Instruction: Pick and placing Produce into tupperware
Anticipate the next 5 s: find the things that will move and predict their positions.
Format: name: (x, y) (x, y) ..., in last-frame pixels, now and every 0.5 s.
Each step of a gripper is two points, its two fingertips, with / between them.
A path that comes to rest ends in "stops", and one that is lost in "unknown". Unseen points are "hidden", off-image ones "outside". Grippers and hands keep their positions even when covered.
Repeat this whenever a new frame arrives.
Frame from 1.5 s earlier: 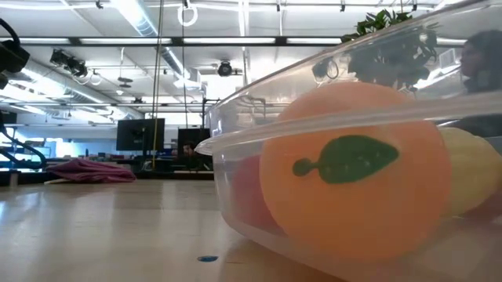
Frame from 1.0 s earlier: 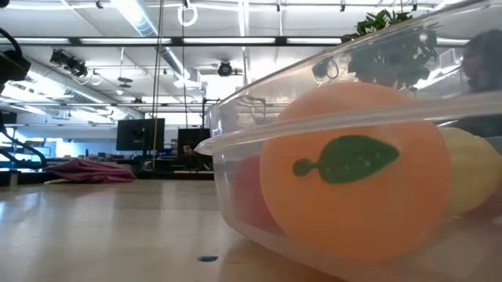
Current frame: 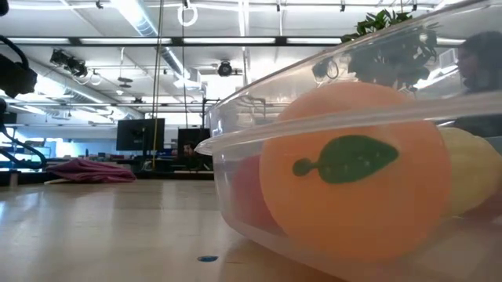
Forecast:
red toy apple: hidden hidden hidden hidden hidden hidden (106, 34) (251, 30) (396, 25) (421, 82) (440, 151)
toy orange with green leaf: (355, 171) (355, 171) (355, 171) (355, 171) (355, 171) (355, 171) (355, 171) (355, 171) (355, 171) (324, 170) (300, 170)
robot's left gripper: outside outside outside outside outside outside (138, 47)/(106, 22) (296, 1)/outside (437, 48)/outside (499, 38)/outside (494, 125)/outside

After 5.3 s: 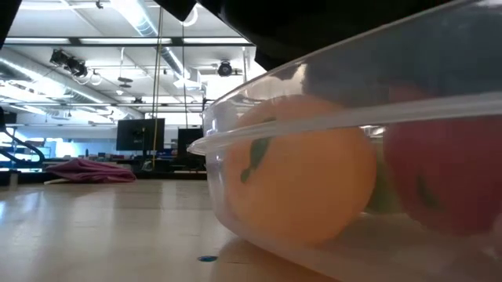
red toy apple: (450, 167) (469, 168) stops
wrinkled pink toy produce: hidden (486, 243) (481, 242) (478, 241) stops
robot's left gripper: (492, 127)/outside (433, 20)/outside outside outside outside outside (82, 15)/(83, 0) (106, 46)/(102, 29) (142, 67)/(136, 52) (139, 92)/(133, 79) (135, 118)/(128, 109)
robot's right gripper: outside outside outside outside outside outside outside outside outside/(409, 6) outside/(409, 20) outside/(408, 30)

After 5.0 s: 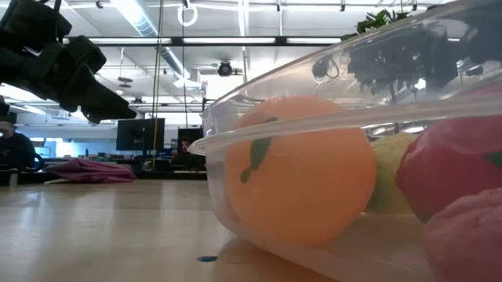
robot's left gripper: (135, 118)/(128, 109) (136, 111)/(127, 100) (133, 116)/(125, 105) (131, 103)/(121, 90) (128, 77)/(115, 62) stops
robot's right gripper: outside/(408, 30) (424, 21)/(404, 48) (424, 21)/(404, 49) (424, 21)/(404, 49) outside/(409, 30) outside/(409, 30) stops

